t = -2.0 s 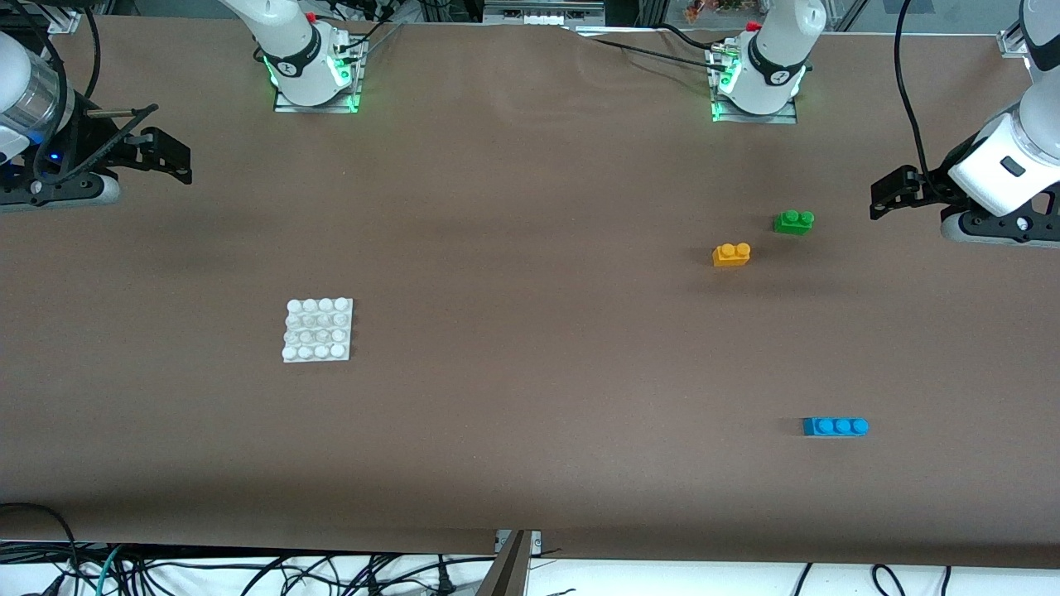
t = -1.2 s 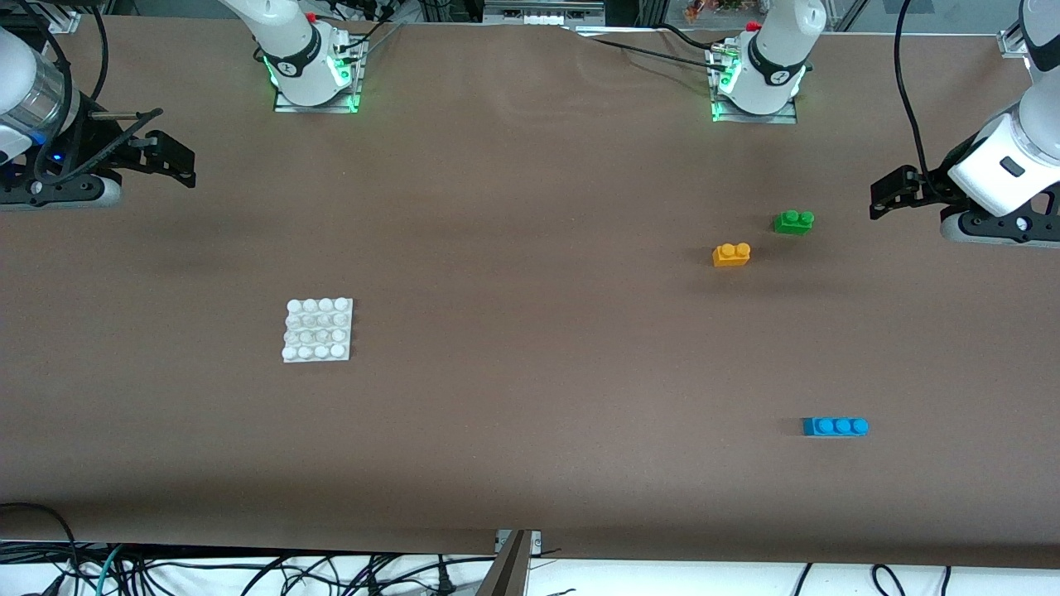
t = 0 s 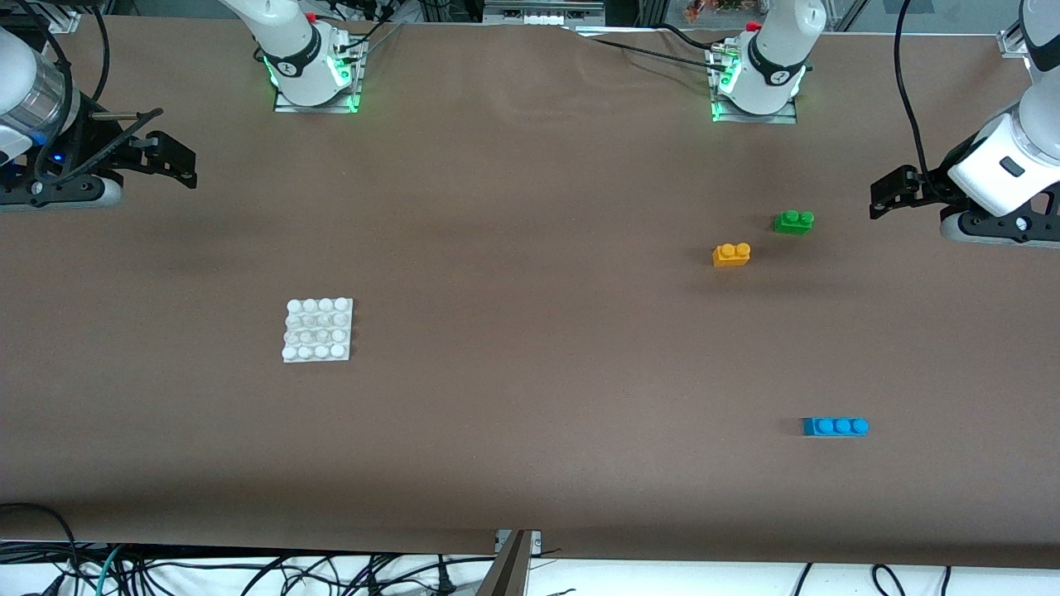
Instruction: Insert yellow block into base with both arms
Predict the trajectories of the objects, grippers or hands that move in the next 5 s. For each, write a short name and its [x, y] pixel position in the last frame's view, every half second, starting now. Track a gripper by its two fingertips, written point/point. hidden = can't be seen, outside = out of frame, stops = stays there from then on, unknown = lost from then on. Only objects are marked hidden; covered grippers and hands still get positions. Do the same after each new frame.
robot's right gripper: [124, 185]/[190, 182] [124, 185]/[190, 182] [124, 186]/[190, 183] [123, 187]/[189, 184] [118, 189]/[184, 187] [118, 197]/[183, 195] [146, 232]/[207, 230] [187, 270]/[240, 269] [230, 291]/[277, 289] [248, 309]/[292, 309] [263, 323]/[304, 325]

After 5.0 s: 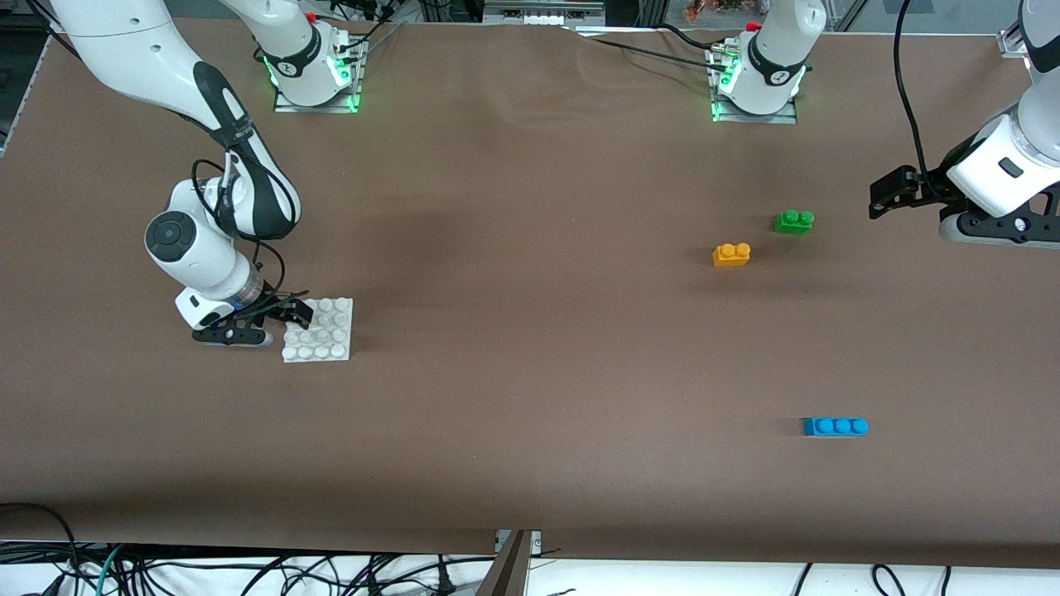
white studded base plate: [318, 329] [318, 329] [318, 330] [318, 331] [351, 330] [409, 326] [473, 320] [529, 312] [556, 298] stops
robot's right gripper: [262, 322]/[304, 324] [272, 331]/[313, 333] [277, 335]/[314, 336] [280, 336]/[314, 337] [315, 334]/[348, 335] [365, 325]/[398, 328] [443, 322]/[476, 327] [500, 310]/[533, 314] [523, 298]/[555, 301] [522, 299]/[555, 303] [503, 301]/[546, 309]

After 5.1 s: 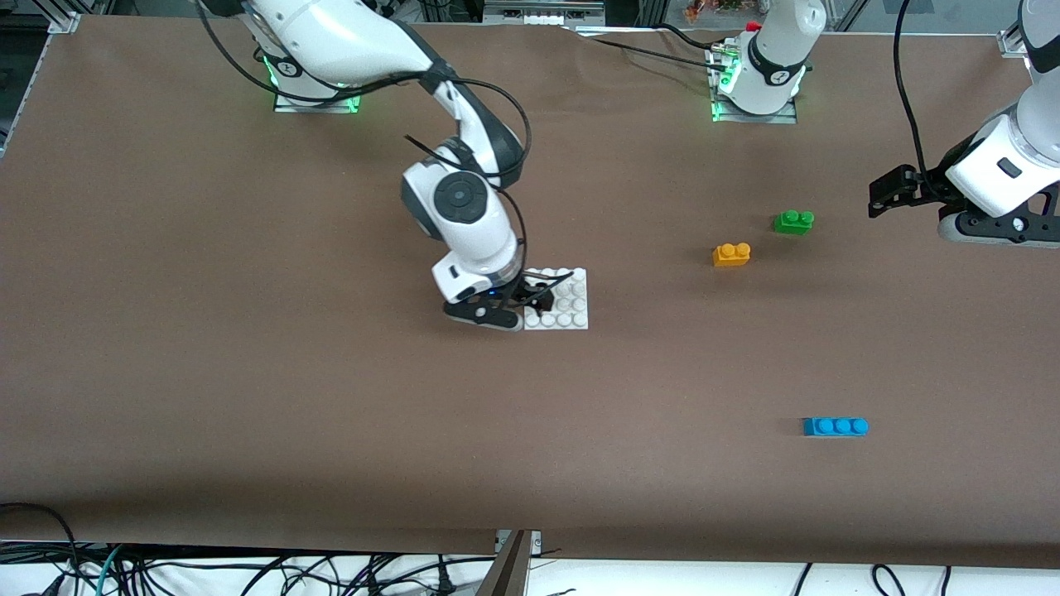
yellow block: [732, 255] [732, 255] [732, 255] [732, 255] [732, 255] [732, 255] [732, 255] [732, 255] [731, 255] [723, 256] [689, 268]
robot's left gripper: [873, 211]/[938, 215] [871, 210]/[936, 214] [832, 226]/[888, 230] [773, 262]/[823, 261] [747, 260]/[792, 258] [724, 252]/[767, 252] [718, 252]/[760, 254] [717, 251]/[758, 253] [723, 253]/[750, 254] [717, 252]/[745, 253] [698, 263]/[730, 266]
robot's right gripper: [495, 301]/[539, 310] [350, 283]/[403, 286] [230, 227]/[288, 226] [147, 223]/[207, 220] [120, 215]/[182, 214] [102, 212]/[168, 212] [99, 209]/[164, 211] [87, 209]/[152, 214] stops

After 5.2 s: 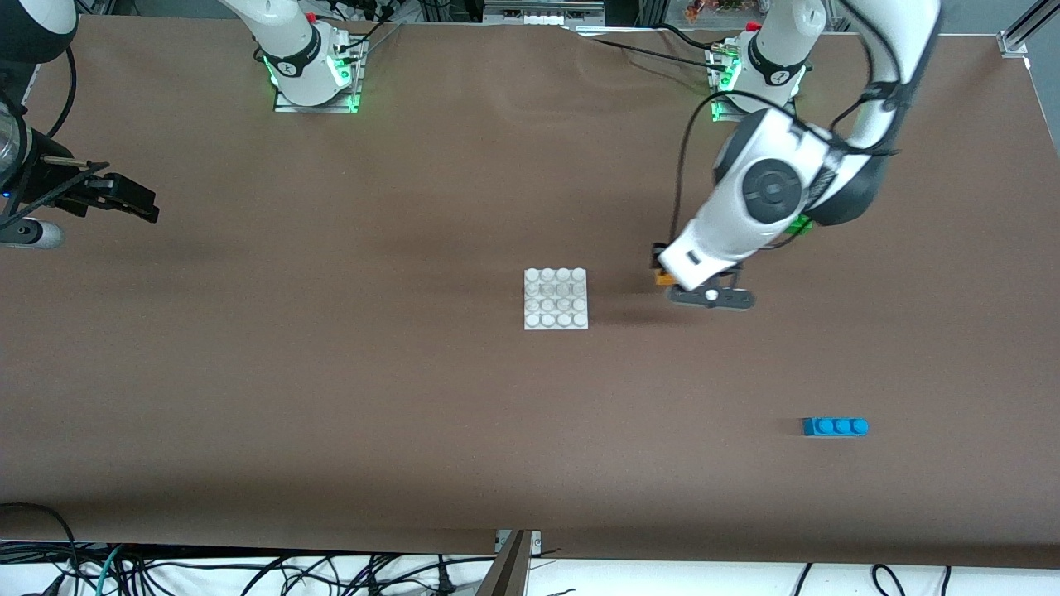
yellow block: [674, 273] [615, 280] [564, 287] stops
robot's left gripper: [660, 269]/[692, 272] [564, 277]/[594, 278] [548, 279]/[578, 279] [542, 285]/[572, 286] [539, 282]/[568, 284] [543, 285]/[572, 287] [541, 283]/[570, 285] [541, 282]/[569, 285] [534, 280]/[573, 283] [550, 283]/[598, 284] [666, 296]/[723, 287]

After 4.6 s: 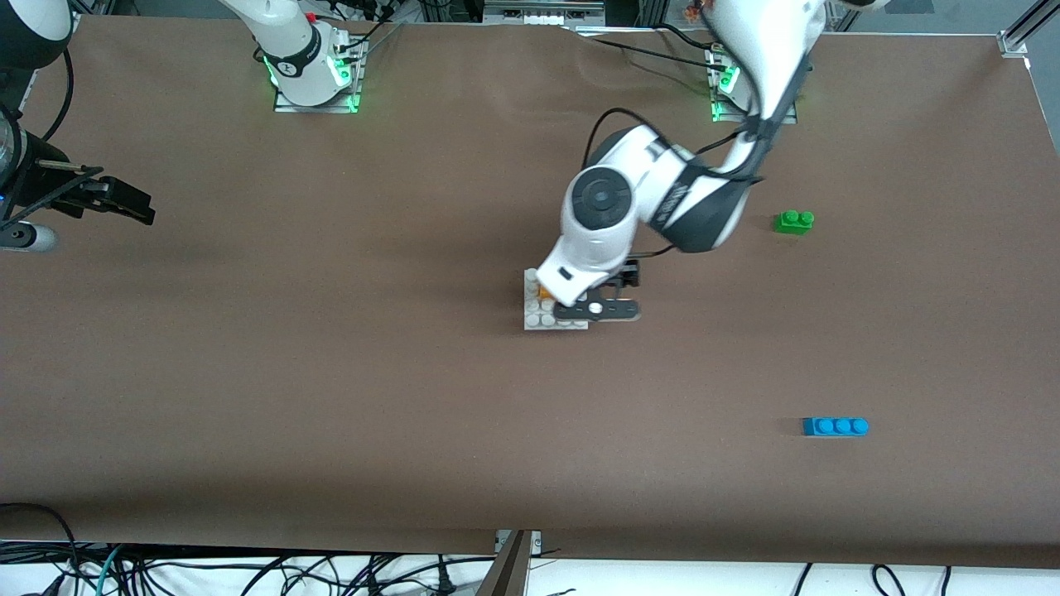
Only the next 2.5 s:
robot's left gripper: [566, 286]/[616, 285] [691, 292]/[750, 284] [820, 241]/[887, 243] [874, 227]/[938, 234] [874, 221]/[941, 228] unknown

